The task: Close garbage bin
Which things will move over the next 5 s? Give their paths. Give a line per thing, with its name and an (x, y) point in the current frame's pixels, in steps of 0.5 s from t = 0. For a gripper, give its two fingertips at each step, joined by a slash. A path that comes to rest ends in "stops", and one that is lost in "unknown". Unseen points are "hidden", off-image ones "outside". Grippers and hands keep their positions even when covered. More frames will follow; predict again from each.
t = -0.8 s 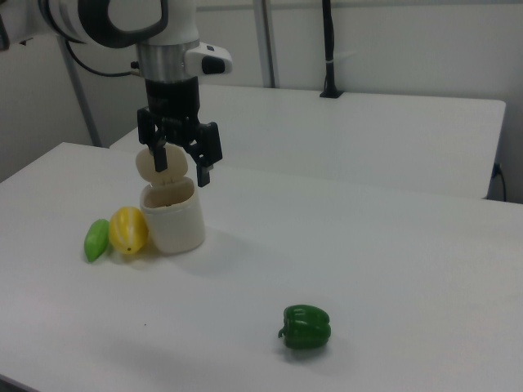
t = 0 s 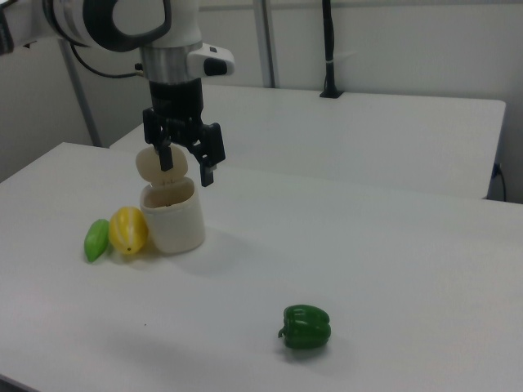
cream garbage bin lid: (162, 164) (162, 164) (162, 164) (162, 164) (162, 164) (162, 164) (162, 164) (162, 166) (162, 168) (163, 171) (166, 184)
gripper: (206, 182)/(170, 169) (194, 185)/(177, 179) (182, 172)/(181, 172) (185, 159)/(185, 159) (181, 148)/(181, 148) (180, 154)/(179, 154) (180, 137)/(179, 137) (157, 115)/(157, 115) (157, 131)/(157, 131) (159, 157)/(159, 157) (170, 183)/(170, 183)

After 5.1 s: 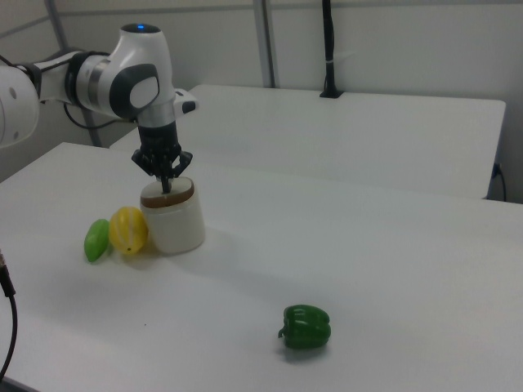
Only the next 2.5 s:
gripper: (168, 190)/(168, 190) (167, 200)/(166, 200) (169, 192)/(168, 192) (180, 176)/(179, 176) (183, 181)/(176, 179) (203, 182)/(173, 168)

